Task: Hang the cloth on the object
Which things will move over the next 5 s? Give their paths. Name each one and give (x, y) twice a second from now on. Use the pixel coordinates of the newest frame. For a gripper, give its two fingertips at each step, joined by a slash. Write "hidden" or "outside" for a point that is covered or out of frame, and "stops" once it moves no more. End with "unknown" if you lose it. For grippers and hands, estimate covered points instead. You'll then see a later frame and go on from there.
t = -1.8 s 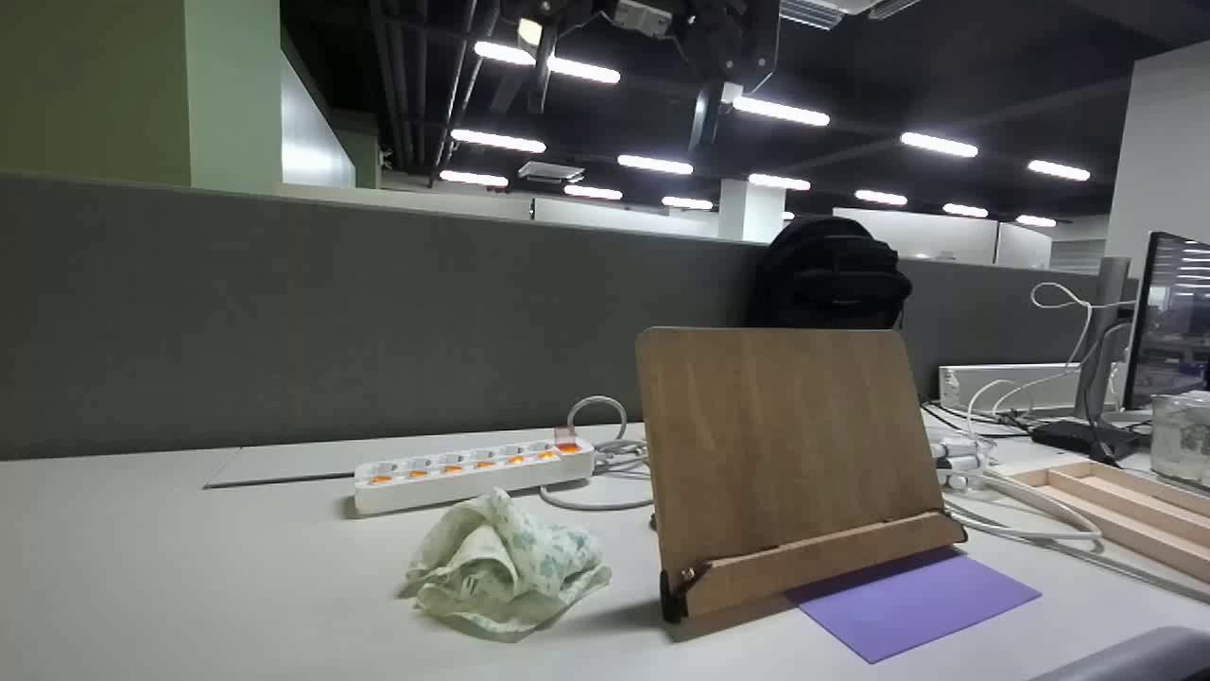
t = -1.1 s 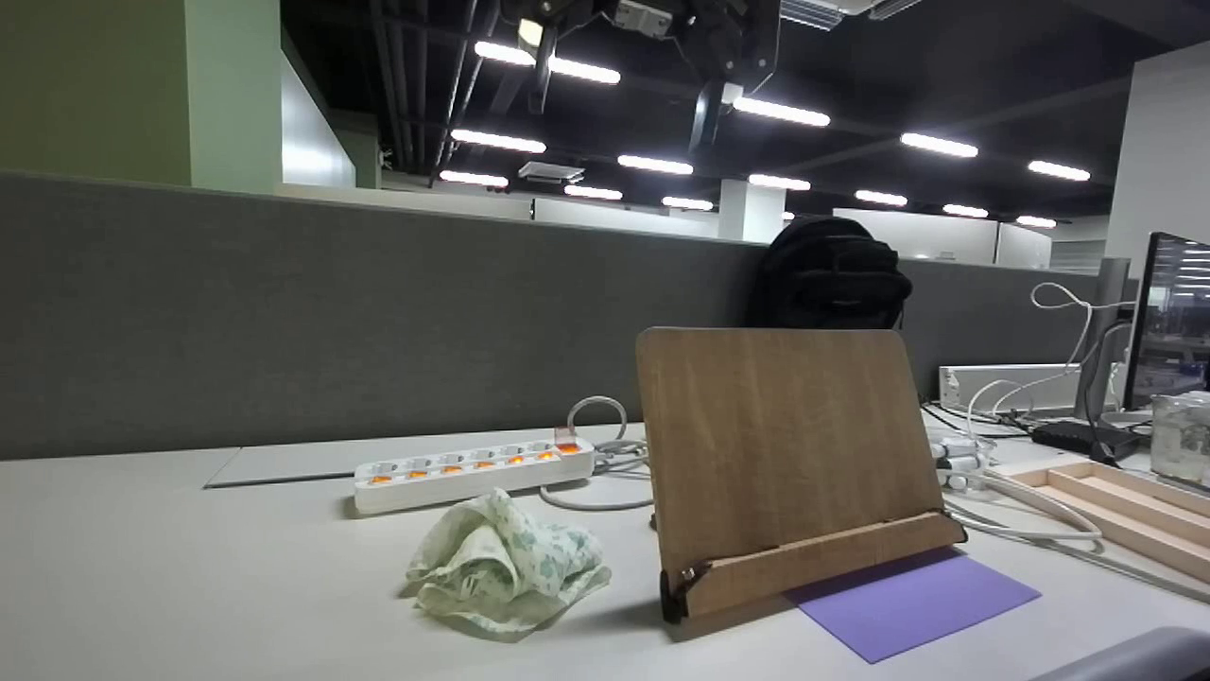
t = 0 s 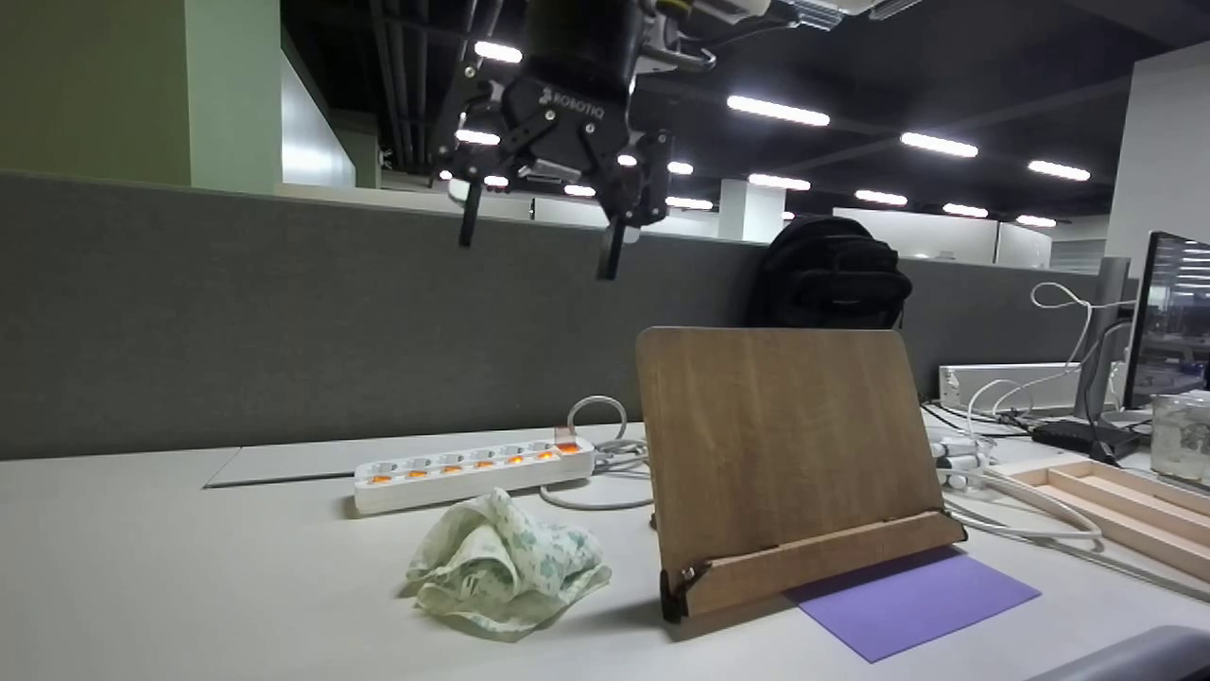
gripper: (600, 276)/(471, 246) (506, 355)/(380, 344) (507, 369)/(389, 362) (566, 411)/(466, 418) (555, 456)/(460, 471) (536, 487)/(443, 505) (530, 510)/(471, 523) (502, 484)/(491, 486) (515, 410)/(509, 411) (545, 469)/(489, 481) (547, 508)/(458, 529)

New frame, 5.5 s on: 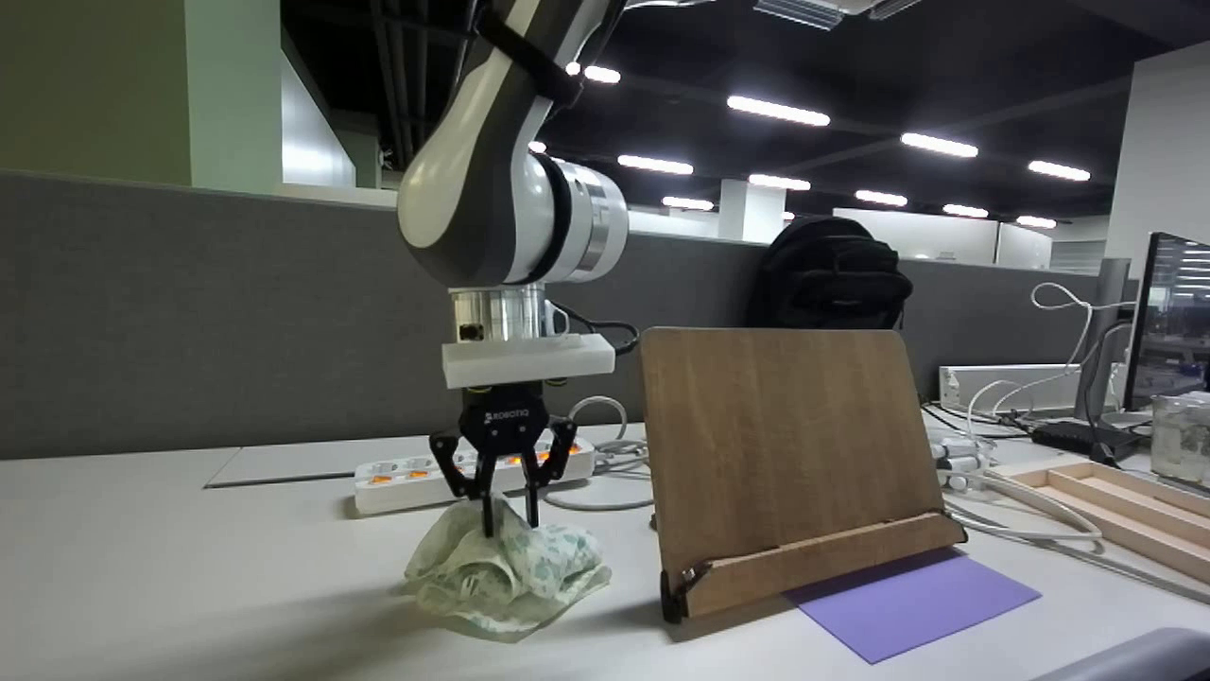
green patterned white cloth: (507, 566) (504, 545) (501, 524) (560, 435) (619, 346) (660, 312) (688, 314) (717, 249) (720, 215) (725, 190) (742, 200)
gripper: (531, 523)/(487, 533) (513, 513)/(511, 514) (500, 425)/(498, 425) (530, 293)/(528, 292) (621, 216)/(619, 216) (691, 242)/(689, 242) (721, 224)/(718, 223) (745, 152)/(743, 151) (741, 126)/(738, 125) (740, 62)/(738, 62) (756, 65)/(753, 64)

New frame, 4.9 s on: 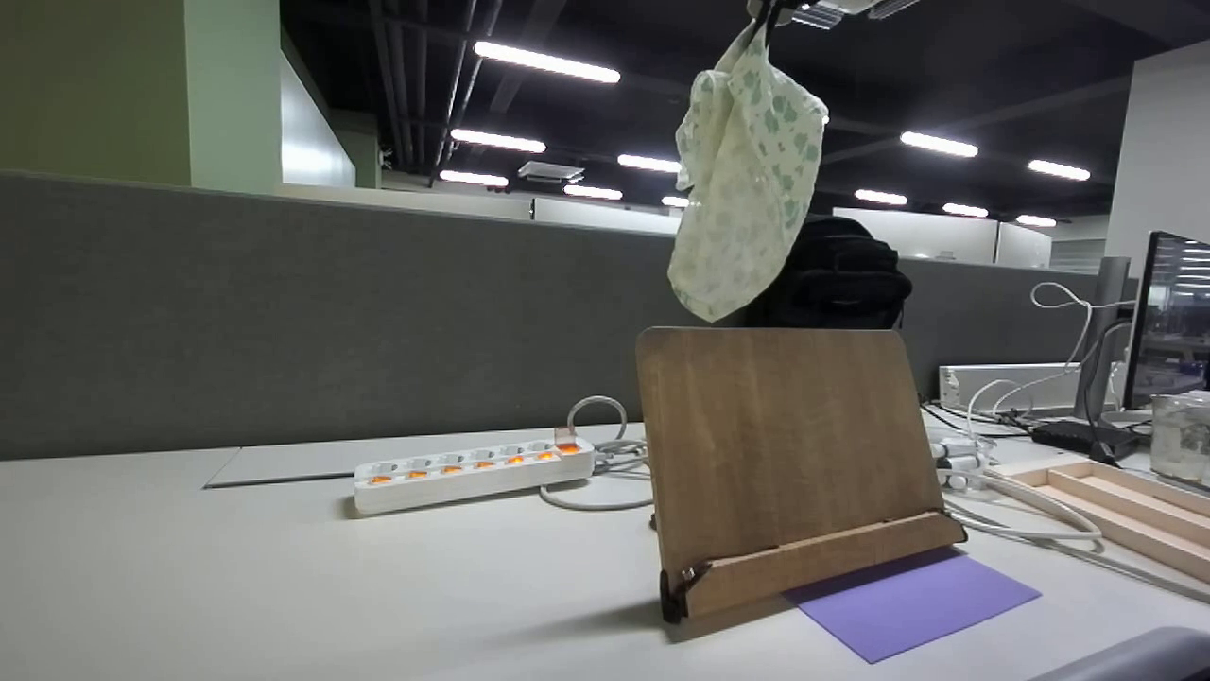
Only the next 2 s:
green patterned white cloth: (747, 180) (727, 257) (703, 316) (715, 345) (728, 358)
gripper: (756, 52)/(753, 51) (733, 138)/(730, 137) (714, 213)/(711, 213) (728, 242)/(726, 242) (732, 260)/(725, 258)

